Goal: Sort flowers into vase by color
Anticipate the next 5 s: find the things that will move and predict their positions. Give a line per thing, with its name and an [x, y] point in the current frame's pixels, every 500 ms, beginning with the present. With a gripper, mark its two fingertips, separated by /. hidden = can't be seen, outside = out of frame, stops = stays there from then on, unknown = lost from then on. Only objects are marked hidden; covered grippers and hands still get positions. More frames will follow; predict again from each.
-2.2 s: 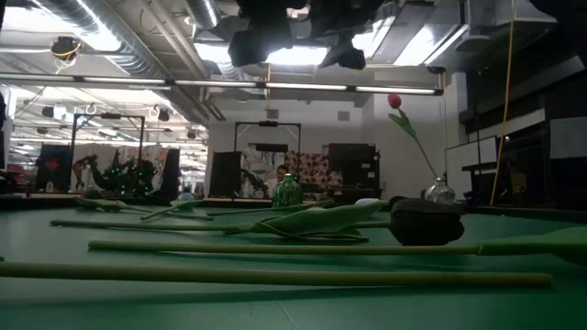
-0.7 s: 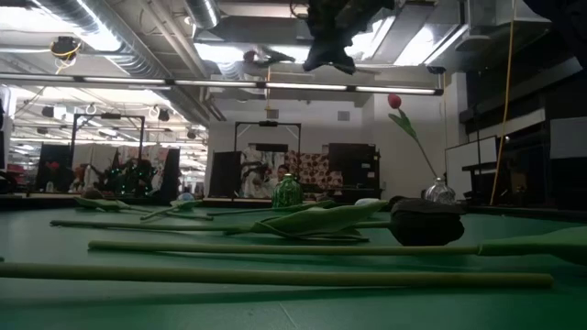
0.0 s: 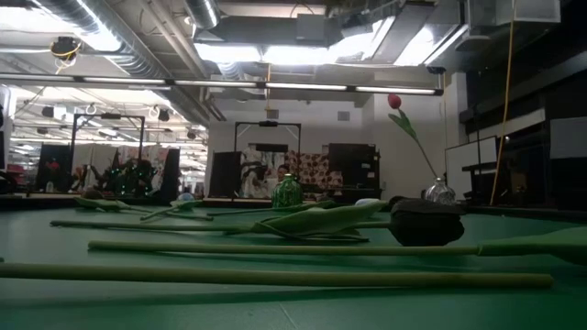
red tulip: hidden hidden [423, 39] [433, 69] [434, 98] [432, 110] [432, 114] [432, 113] [433, 111] [432, 116] [430, 125]
robot's right gripper: outside outside [413, 29]/[413, 29] [428, 82]/[428, 82] [428, 110]/[428, 110] [428, 113]/[428, 113] [427, 117]/[427, 117] [427, 117]/[427, 117] [427, 115]/[427, 115] [427, 119]/[427, 119] [427, 132]/[427, 132]

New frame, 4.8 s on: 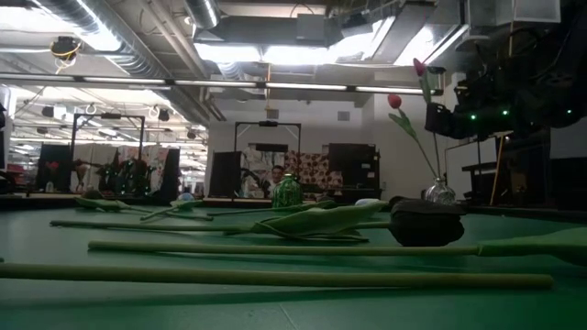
red tulip: [430, 122] [430, 129] [429, 140] [428, 142] [425, 141] stops
robot's right gripper: [426, 127]/[426, 127] [427, 135]/[427, 135] [428, 151]/[429, 151] [427, 153]/[432, 155] [424, 150]/[435, 154] [422, 148]/[436, 153] [420, 143]/[436, 149] [420, 119]/[434, 127] [417, 58]/[424, 71] [356, 3]/[358, 23] outside

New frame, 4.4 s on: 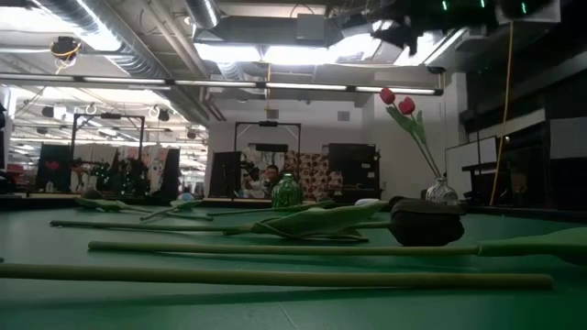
red tulip: [261, 276] [261, 276] [261, 276] [261, 276] [261, 276] [261, 276] [246, 264] [209, 233] [183, 143] [225, 137] [325, 93]
robot's right gripper: [367, 15]/[369, 32] outside outside outside/[193, 10] [99, 103]/[152, 144] [66, 283]/[143, 263] [116, 302]/[141, 288] [164, 263]/[165, 262] [192, 123]/[192, 123] [248, 134]/[248, 134] [315, 93]/[315, 93]

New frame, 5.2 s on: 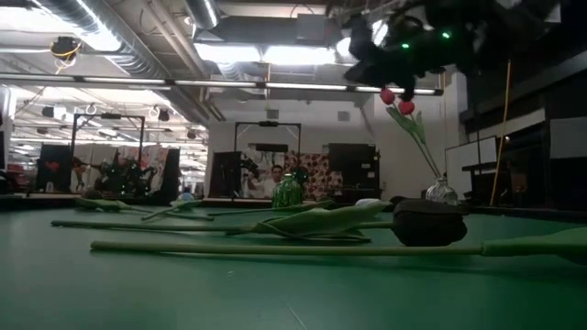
red tulip: [369, 69] [389, 80] [410, 90] [426, 100] [421, 103] [417, 106] [415, 110] [416, 115] [420, 119] [421, 124] [423, 130]
robot's left gripper: outside outside outside [245, 3]/[253, 0] stops
robot's right gripper: [347, 79]/[347, 79] [403, 78]/[403, 78] [428, 88]/[428, 88] [427, 101]/[427, 101] [422, 100]/[422, 100] [421, 109]/[421, 109] [418, 119]/[418, 119] [414, 109]/[414, 109] [423, 121]/[423, 121] [423, 123]/[423, 123] [423, 127]/[423, 127]

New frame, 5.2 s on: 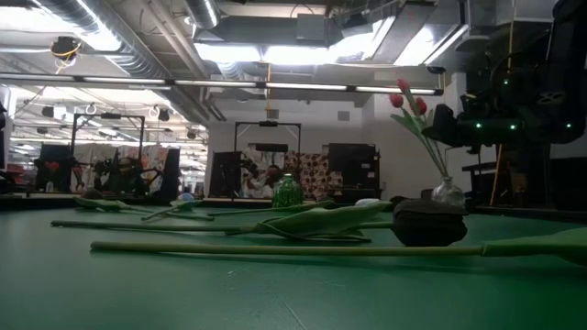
red tulip: [425, 132] [425, 139] [425, 142] [437, 135] [441, 132] [438, 131] [432, 129] stops
robot's left gripper: [246, 0]/outside outside outside outside outside outside outside outside outside [245, 82]/[253, 78] [253, 98]/[261, 90]
robot's right gripper: [423, 132]/[423, 132] [428, 143]/[428, 143] [430, 150]/[430, 150] [427, 145]/[434, 149] [427, 135]/[435, 140] [426, 121]/[433, 126] [428, 102]/[435, 107] [431, 69]/[434, 77] [406, 30]/[400, 46] [372, 8]/[374, 24] [357, 44]/[363, 57]

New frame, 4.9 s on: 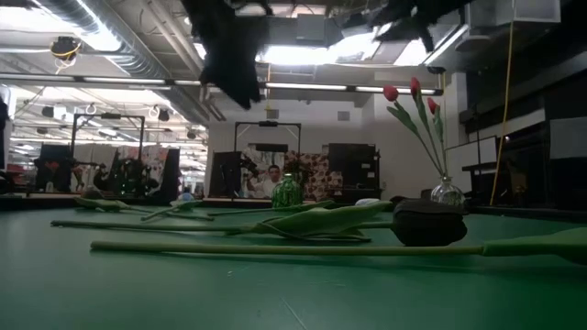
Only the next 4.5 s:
dark tulip with green stem: [284, 208] [284, 208] [284, 208] [284, 208] [284, 208] [284, 208] [284, 208] [286, 168] [292, 68] [261, 7]
robot's left gripper: [250, 107]/[258, 101] [238, 60]/[246, 47] [210, 54]/[219, 43] [241, 141]/[248, 135] [268, 184]/[276, 182] [263, 201]/[272, 200] [264, 215]/[268, 215] [270, 189]/[270, 189] [276, 74]/[276, 74] [268, 4]/[268, 4]
robot's right gripper: [366, 29]/[371, 42] [309, 79]/[317, 90] [278, 133]/[293, 142] [317, 83]/[332, 92] [327, 89]/[341, 97] [327, 90]/[341, 98] [327, 90]/[341, 98] [332, 62]/[346, 73] outside outside

